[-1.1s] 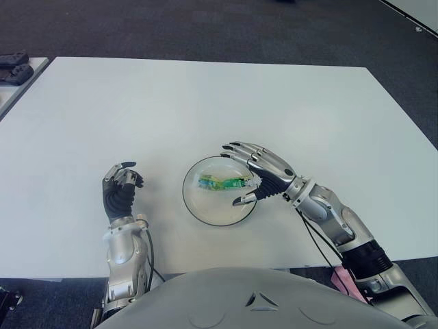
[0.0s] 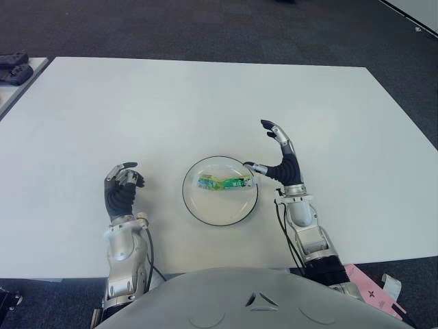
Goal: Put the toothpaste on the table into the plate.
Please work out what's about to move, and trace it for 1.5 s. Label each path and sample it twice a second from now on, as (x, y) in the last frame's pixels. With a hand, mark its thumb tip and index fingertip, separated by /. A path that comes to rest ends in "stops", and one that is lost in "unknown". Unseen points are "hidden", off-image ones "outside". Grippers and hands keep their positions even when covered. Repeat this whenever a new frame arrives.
right robot hand: (244, 164)/(261, 121) (258, 153)/(274, 128) (265, 159)/(277, 143) (267, 162)/(280, 148)

